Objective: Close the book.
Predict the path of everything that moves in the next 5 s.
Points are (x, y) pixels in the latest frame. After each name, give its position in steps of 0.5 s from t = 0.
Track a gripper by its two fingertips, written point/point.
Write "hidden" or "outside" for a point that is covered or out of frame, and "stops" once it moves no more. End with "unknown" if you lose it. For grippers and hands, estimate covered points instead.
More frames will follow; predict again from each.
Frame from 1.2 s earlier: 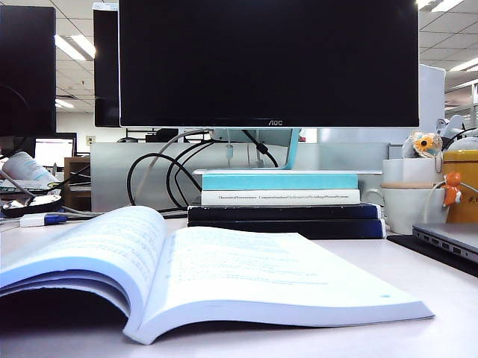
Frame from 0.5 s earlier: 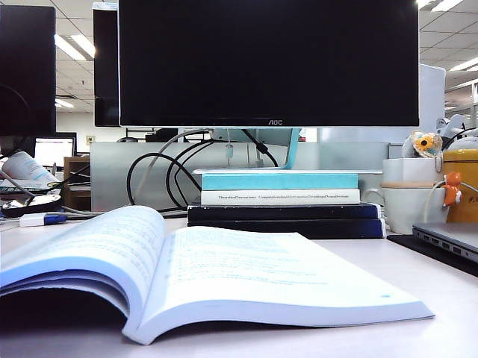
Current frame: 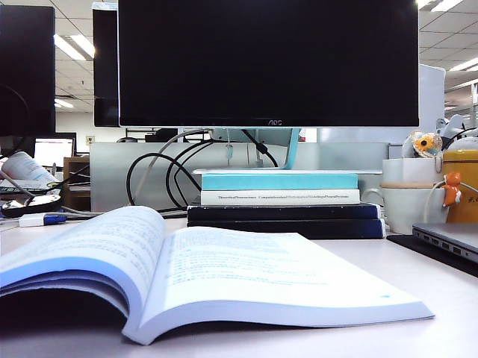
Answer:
blue paperback book: (193, 273) (193, 273) (193, 273) (193, 273) (193, 273) (193, 273) (197, 271) (226, 269) (273, 272) (275, 276) (275, 276)
robot's left gripper: outside outside outside outside (54, 107)/(54, 107) (28, 314)/(28, 314) (60, 321)/(60, 321) (124, 236)/(124, 236) (208, 103)/(208, 103) outside outside
robot's right gripper: outside outside (391, 3)/(391, 3) (392, 10)/(392, 10) (399, 34)/(399, 34) (378, 62)/(378, 62) (358, 27)/(358, 27) (361, 39)/(361, 39) (388, 91)/(388, 91) (390, 90)/(390, 90) outside

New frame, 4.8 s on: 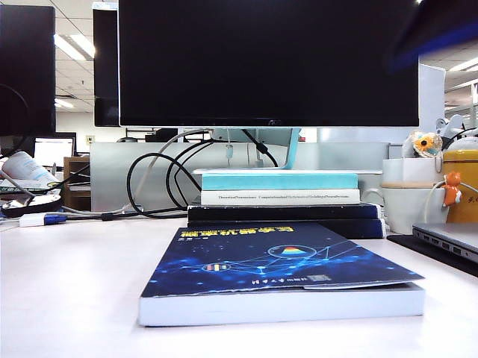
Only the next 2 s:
robot's right gripper: (393, 49)/(393, 49) outside outside outside outside

